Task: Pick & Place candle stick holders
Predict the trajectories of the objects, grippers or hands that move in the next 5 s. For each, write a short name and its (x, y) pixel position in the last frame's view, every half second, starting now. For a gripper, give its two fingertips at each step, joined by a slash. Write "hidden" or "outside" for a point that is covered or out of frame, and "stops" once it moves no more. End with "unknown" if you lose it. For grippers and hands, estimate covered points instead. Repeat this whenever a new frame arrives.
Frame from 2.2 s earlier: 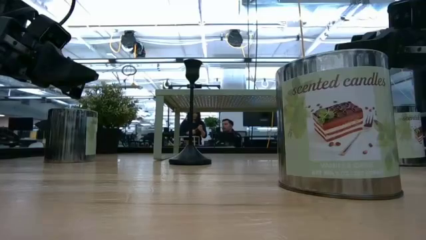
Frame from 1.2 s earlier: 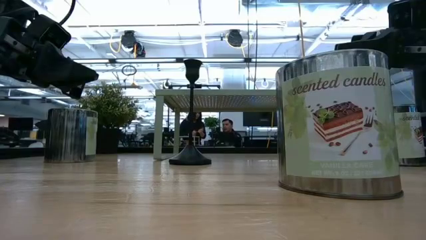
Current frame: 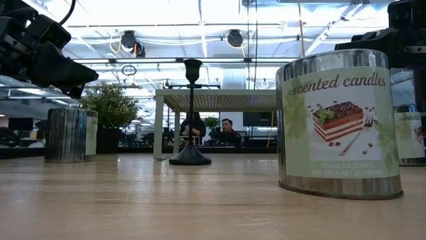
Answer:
robot's left gripper: (98, 78)/(95, 76) (98, 78)/(95, 76) (98, 78)/(95, 76) (98, 78)/(95, 76) (98, 78)/(95, 76) (98, 77)/(95, 75) (99, 73)/(97, 70) (99, 71)/(97, 69) (103, 66)/(99, 61) (107, 42)/(97, 31) (124, 42)/(115, 30)
robot's right gripper: (344, 66)/(342, 66) (344, 66)/(342, 66) (344, 66)/(342, 66) (344, 66)/(342, 66) (344, 66)/(342, 66) (344, 66)/(342, 66) (344, 66)/(342, 66) (344, 66)/(342, 66) (344, 59)/(342, 59) (344, 37)/(340, 40) (341, 26)/(331, 35)

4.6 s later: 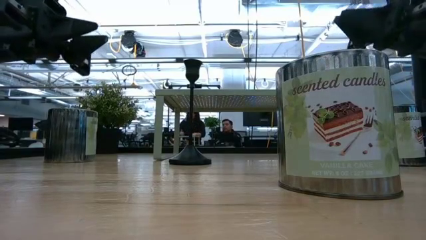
black candlestick holder: (191, 113) (191, 113) (191, 113) (191, 113) (191, 113) (188, 90) (184, 13) (190, 41) (194, 60) (193, 67) (192, 69)
white perforated metal shelf: (234, 120) (234, 120) (234, 120) (234, 120) (243, 120) stops
robot's left gripper: (108, 38)/(97, 26) (131, 41)/(123, 30) (171, 67)/(168, 58) (186, 95)/(185, 89) (212, 99)/(214, 95) (208, 88)/(208, 88) outside (203, 29)/(203, 29) (206, 63)/(206, 63) (205, 71)/(206, 71) (205, 75)/(206, 74)
robot's right gripper: (345, 30)/(339, 35) (340, 22)/(330, 31) (337, 26)/(327, 34) (335, 29)/(326, 37) (335, 30)/(326, 38) (335, 33)/(325, 41) (333, 38)/(324, 45) (332, 41)/(323, 48) (332, 45)/(323, 52) (332, 47)/(323, 54) (332, 48)/(323, 56)

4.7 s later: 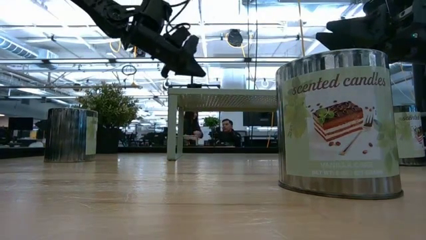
robot's left gripper: (205, 74)/(207, 73) (203, 76)/(207, 74) (194, 67)/(200, 63) (148, 41)/(139, 30) outside outside outside outside outside outside outside
robot's right gripper: (332, 47)/(323, 55) (332, 48)/(323, 56) (332, 48)/(323, 56) (331, 50)/(322, 58) (331, 55)/(322, 62) (330, 58)/(321, 65) (330, 54)/(321, 61) (330, 51)/(321, 58) (330, 51)/(321, 59) (343, 44)/(329, 52) (342, 44)/(328, 52)

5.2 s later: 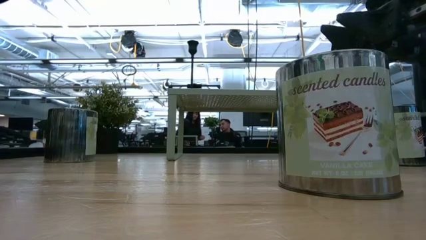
black candlestick holder: hidden hidden hidden hidden (100, 84) (120, 94) (137, 107) (140, 109) (138, 108) (140, 103) (144, 95)
robot's left gripper: outside outside outside outside (85, 56)/(75, 50) (150, 77)/(147, 74) (162, 100)/(160, 96) (165, 102)/(163, 98) (157, 104)/(154, 99) (152, 103)/(149, 98) (154, 102)/(152, 100)

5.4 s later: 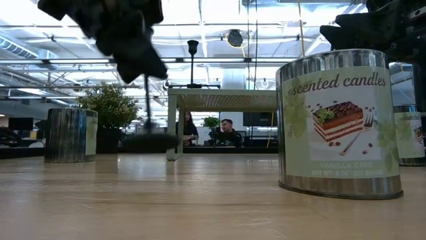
black candlestick holder: (147, 88) (200, 22) (226, 27) (236, 53) (236, 67) (235, 71) stops
robot's left gripper: (168, 74)/(167, 69) outside (235, 11)/(236, 8) (242, 50)/(244, 48) (242, 62)/(244, 60) (236, 68)/(238, 66) (234, 68)/(240, 66) (228, 49)/(233, 46) outside outside outside
robot's right gripper: (341, 39)/(328, 47) (341, 39)/(328, 47) (340, 40)/(327, 48) (340, 41)/(327, 49) (338, 50)/(325, 56) (338, 50)/(325, 57) (338, 50)/(325, 57) (338, 49)/(325, 56) outside/(396, 7) outside outside

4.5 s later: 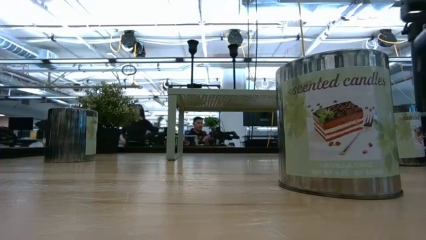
black candlestick holder: hidden hidden hidden hidden hidden hidden hidden (271, 58) (269, 74) stops
robot's right gripper: outside outside outside outside outside (353, 13)/(351, 15) (264, 18)/(264, 19) (276, 65)/(276, 65) (272, 81)/(272, 81) (272, 84)/(275, 85) (286, 82)/(291, 84)

